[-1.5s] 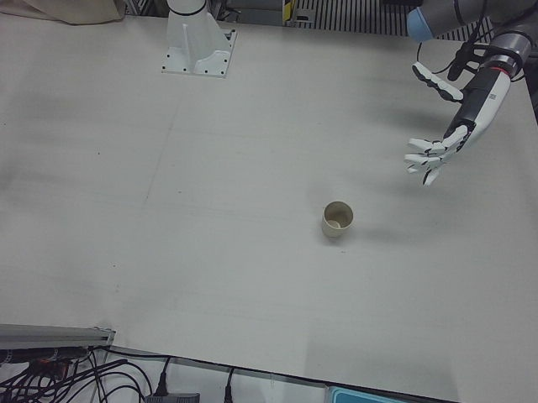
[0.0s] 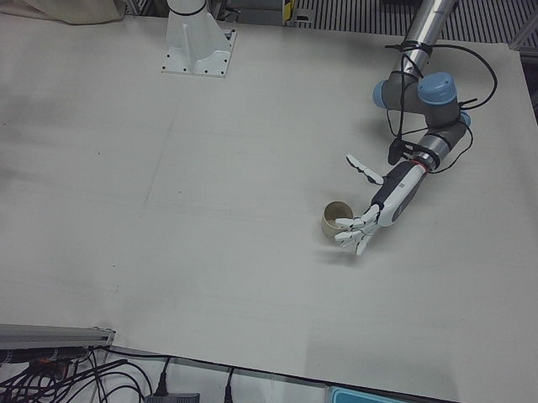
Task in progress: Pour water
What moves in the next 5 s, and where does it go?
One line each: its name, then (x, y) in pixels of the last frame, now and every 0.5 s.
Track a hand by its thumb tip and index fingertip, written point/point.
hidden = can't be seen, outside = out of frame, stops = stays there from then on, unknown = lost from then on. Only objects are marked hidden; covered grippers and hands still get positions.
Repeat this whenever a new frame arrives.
small beige cup: (337, 219) (337, 219) (337, 219) (337, 219) (337, 218) (336, 217) (335, 216) (330, 214) (324, 211) stops
right robot hand: (348, 156)/(336, 222) (349, 168)/(343, 232) (350, 179)/(351, 242) (342, 182)/(340, 243) (335, 182)/(332, 239) (330, 183)/(327, 232) (325, 183)/(322, 226) (317, 187)/(315, 223) (308, 192)/(307, 221) (303, 194)/(303, 220) (304, 194)/(303, 219)

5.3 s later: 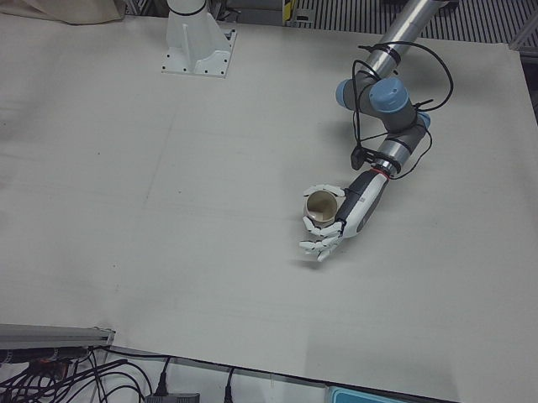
small beige cup: (320, 209) (322, 209) (323, 209) (324, 209) (328, 206) (332, 204) (336, 201) (303, 186) (233, 167) (137, 146) (113, 146)
right robot hand: (304, 193)/(303, 218) (305, 193)/(305, 218) (307, 194)/(307, 218) (308, 194)/(308, 217) (311, 191)/(312, 215) (315, 188)/(316, 212) (318, 185)/(320, 209) (286, 170)/(285, 194) (223, 150)/(214, 176) (139, 128)/(118, 157) (117, 128)/(94, 156)

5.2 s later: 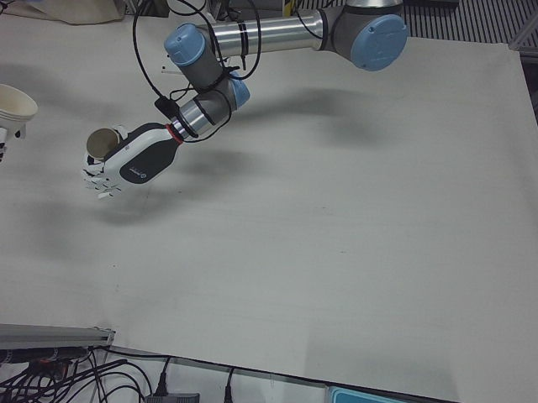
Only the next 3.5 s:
small beige cup: (106, 146) (142, 158) (247, 178) (373, 198) (393, 190) (405, 190) (386, 192) (359, 191)
right robot hand: (110, 128)/(87, 156) (140, 139)/(122, 165) (235, 160)/(228, 185) (352, 180)/(355, 207) (371, 175)/(376, 198) (382, 175)/(388, 196) (367, 177)/(369, 198) (346, 177)/(342, 198)

